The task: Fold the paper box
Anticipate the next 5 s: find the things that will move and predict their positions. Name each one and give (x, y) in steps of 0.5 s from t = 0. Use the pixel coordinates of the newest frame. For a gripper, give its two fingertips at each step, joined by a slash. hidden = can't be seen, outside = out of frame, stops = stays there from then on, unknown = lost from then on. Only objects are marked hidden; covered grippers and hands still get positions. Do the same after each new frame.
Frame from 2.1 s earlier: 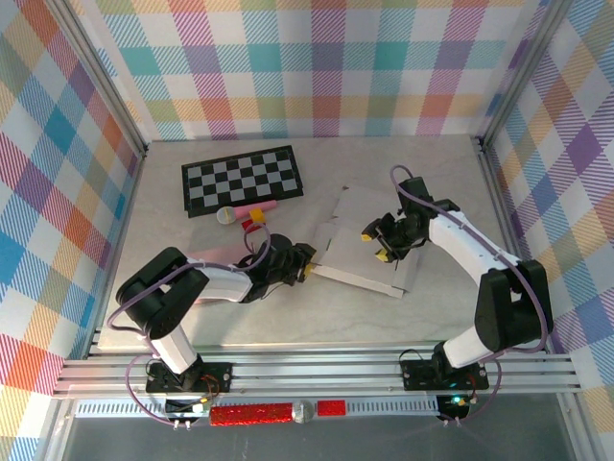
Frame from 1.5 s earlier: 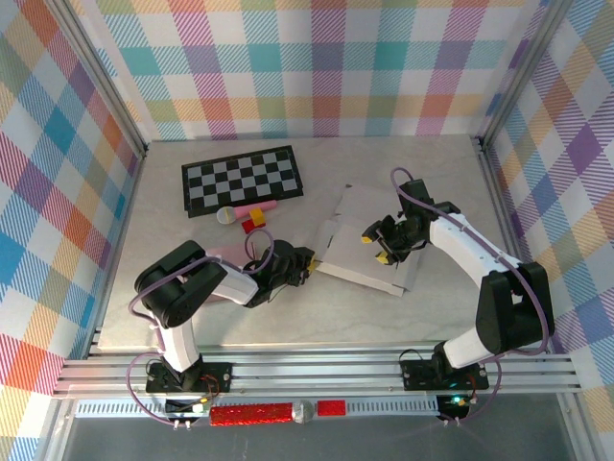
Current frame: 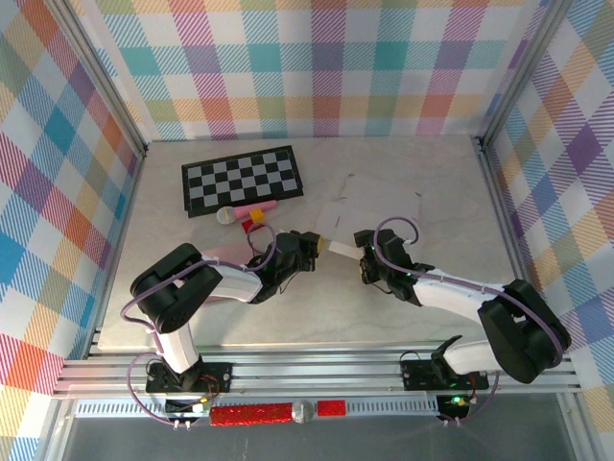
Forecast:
white paper box: (369, 222) (370, 215) (372, 199) (373, 195) (374, 195) (377, 202) (376, 206) (371, 225) (363, 239) stops
robot's left gripper: (321, 237)/(321, 237) (321, 233)/(321, 233) (318, 235)/(320, 221) (305, 222)/(323, 221) (316, 203)/(336, 213) (327, 193)/(344, 208) (343, 203)/(344, 204) (328, 213)/(328, 214) (318, 233)/(319, 233) (322, 231)/(323, 232) (323, 232)/(324, 232)
robot's right gripper: (357, 239)/(361, 263) (362, 238)/(363, 244) (373, 215)/(373, 215) (388, 183)/(388, 184) (386, 183)/(386, 184) (389, 182)/(389, 182) (390, 181)/(391, 181) (396, 152)/(401, 175) (362, 178)/(368, 195) (354, 187)/(358, 197) (356, 191)/(357, 193)

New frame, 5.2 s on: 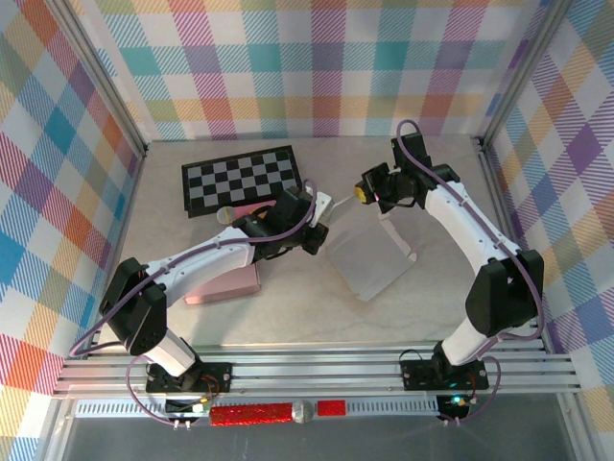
white paper box: (366, 243) (369, 252) (364, 245) (359, 239) (357, 235) stops
robot's left gripper: (323, 231)/(324, 232) (297, 218)/(316, 224) (279, 222)/(292, 221) (277, 237)/(289, 236) (277, 237)/(288, 235) (276, 241)/(288, 240) (286, 236)/(297, 238) (292, 237)/(303, 240) (301, 232)/(310, 237) (306, 233)/(314, 238) (311, 233)/(317, 237)
robot's right gripper: (356, 192)/(357, 193) (358, 205)/(358, 205) (351, 199)/(351, 200) (349, 191)/(349, 191) (349, 188)/(349, 188) (346, 202)/(346, 203) stops

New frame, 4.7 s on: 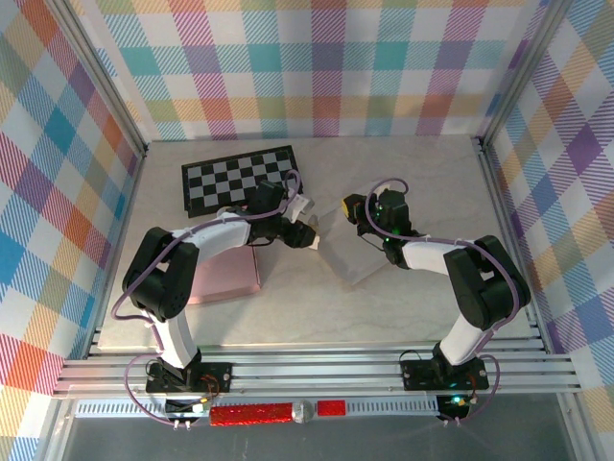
white paper box: (357, 234) (358, 234) (358, 234) (360, 235) (361, 233) (361, 233) (361, 231) (357, 227) (353, 222) (349, 231) (346, 236)
robot's left gripper: (308, 234)/(315, 238) (312, 232)/(317, 235) (314, 231)/(320, 234) (316, 232)/(323, 234) (317, 232)/(325, 233) (318, 232)/(326, 233) (321, 229)/(322, 229) (316, 225)/(316, 225) (305, 215)/(305, 215) (303, 223)/(303, 223) (300, 226)/(300, 226)
robot's right gripper: (342, 200)/(342, 200) (344, 198)/(344, 198) (344, 196)/(344, 197) (345, 199)/(345, 199) (346, 199)/(346, 199) (344, 199)/(344, 199) (346, 197)/(346, 197) (344, 198)/(344, 205) (381, 154)/(386, 174) (371, 158)/(383, 172) (369, 175)/(382, 187)

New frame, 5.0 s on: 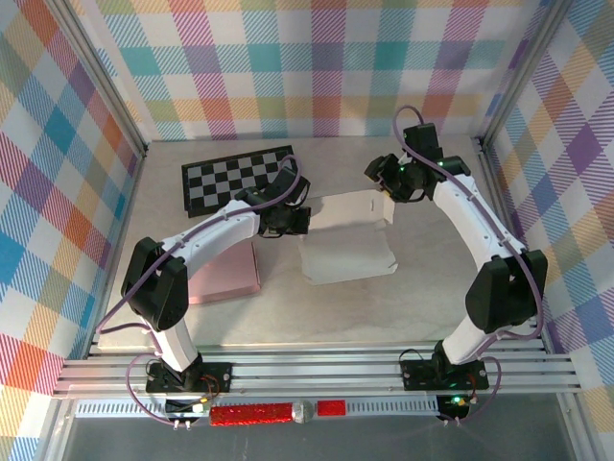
white paper box: (346, 236) (346, 233) (346, 232) (343, 196) (343, 187) (343, 189) (341, 191) (340, 193) (341, 193) (345, 195) (348, 194)
robot's left gripper: (300, 226)/(300, 226) (301, 226)/(301, 226) (300, 223)/(300, 223) (298, 201)/(298, 201) (303, 202)/(303, 202) (303, 202)/(303, 202) (302, 204)/(302, 204) (302, 204)/(302, 204) (302, 206)/(302, 206) stops
robot's right gripper: (369, 175)/(382, 188) (359, 175)/(369, 187) (376, 176)/(387, 189) (406, 171)/(413, 179) (391, 152)/(394, 157) (386, 156)/(388, 159) (375, 158)/(379, 161) (372, 166)/(379, 168) (365, 169)/(373, 168) (364, 175)/(374, 172) (372, 173)/(372, 173)

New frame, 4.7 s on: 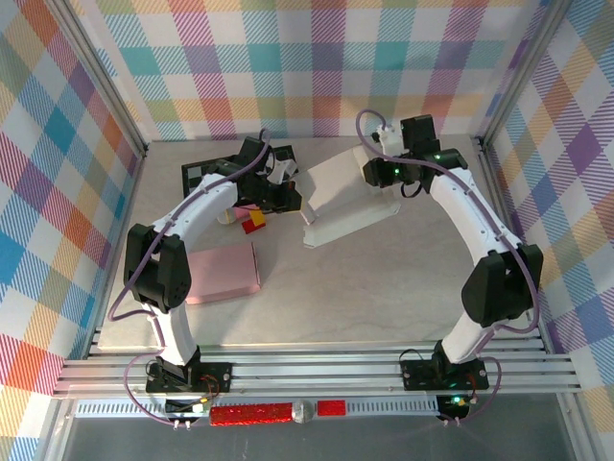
white paper box: (346, 195) (350, 194) (352, 194) (352, 193) (350, 200) (348, 216) (345, 244) (344, 255) stops
robot's left gripper: (302, 209)/(302, 209) (304, 212)/(304, 212) (305, 211)/(305, 211) (305, 213)/(305, 213) (309, 211)/(309, 211) (309, 218)/(309, 218) (308, 250)/(308, 250) stops
robot's right gripper: (365, 173)/(374, 171) (372, 174)/(373, 173) (371, 168)/(376, 167) (370, 170)/(373, 169) (381, 174)/(382, 174) (381, 189)/(382, 189) (381, 235)/(381, 235) (381, 245)/(381, 245) stops

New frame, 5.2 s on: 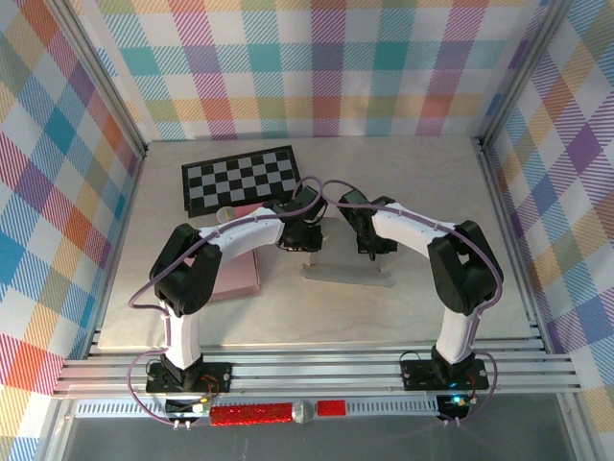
white paper box: (346, 251) (346, 250) (346, 251) (346, 253) (345, 253) (344, 253) (344, 253) (343, 251) (357, 238) (365, 234) (363, 242)
robot's left gripper: (309, 246)/(313, 246) (309, 243)/(313, 243) (311, 242)/(311, 242) (308, 245)/(308, 245) (303, 241)/(319, 243) (301, 239)/(314, 239) (308, 241)/(308, 241) (299, 235)/(317, 237) (274, 194)/(290, 190) (283, 246)/(295, 243) (303, 251)/(314, 248)
robot's right gripper: (382, 247)/(383, 247) (381, 247)/(382, 247) (381, 247)/(382, 247) (379, 248)/(380, 248) (379, 249)/(380, 249) (378, 250)/(379, 250) (378, 250)/(379, 250) (378, 250)/(379, 250) (392, 255)/(392, 255) (382, 269)/(383, 270) (361, 287)/(361, 287)

